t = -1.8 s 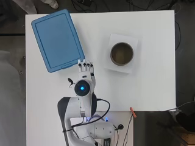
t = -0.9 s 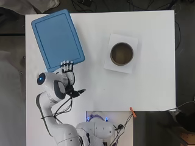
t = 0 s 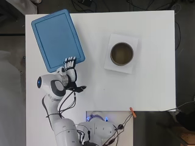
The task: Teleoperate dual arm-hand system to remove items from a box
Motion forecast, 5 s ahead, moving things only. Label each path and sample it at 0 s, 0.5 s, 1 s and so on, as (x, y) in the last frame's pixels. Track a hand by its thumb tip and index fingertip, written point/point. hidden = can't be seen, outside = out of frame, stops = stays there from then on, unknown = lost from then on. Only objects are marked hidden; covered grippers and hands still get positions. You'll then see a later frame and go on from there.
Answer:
blue plastic lid: (58, 41) (58, 41) (58, 41) (57, 42) (55, 43) (49, 38) (47, 28) (47, 26) (46, 23) (47, 24) (50, 29)
white robot hand: (58, 71)/(66, 59) (58, 67)/(64, 54) (57, 66)/(61, 54) (55, 65)/(58, 55) (54, 66)/(57, 57) (43, 65)/(45, 58) (36, 62)/(34, 56) (45, 68)/(47, 56) (42, 64)/(46, 51) (51, 59)/(55, 46) (65, 60)/(68, 50)

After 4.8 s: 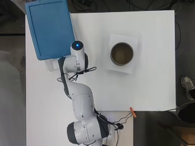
blue plastic lid: (51, 29) (50, 29) (48, 30) (49, 25) (61, 16) (62, 16) (64, 16) stops
red snack packet: hidden hidden hidden hidden hidden hidden hidden (62, 40) (61, 45) (61, 50) (110, 59)
white robot hand: (69, 55)/(73, 46) (59, 66)/(62, 56) (50, 76)/(52, 65) (56, 59)/(60, 48) (57, 36)/(62, 20) (54, 37)/(59, 25) (51, 38)/(56, 30) (55, 44)/(60, 37) (55, 49)/(59, 42) (55, 54)/(58, 47) (108, 63)/(111, 56)

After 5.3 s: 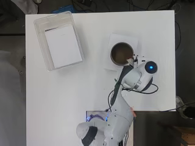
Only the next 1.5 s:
red snack packet: (131, 62) (121, 52) hidden (119, 53)
white robot hand: (129, 66)/(133, 57) (117, 54)/(122, 42) (100, 56)/(110, 36) (67, 59)/(79, 41)

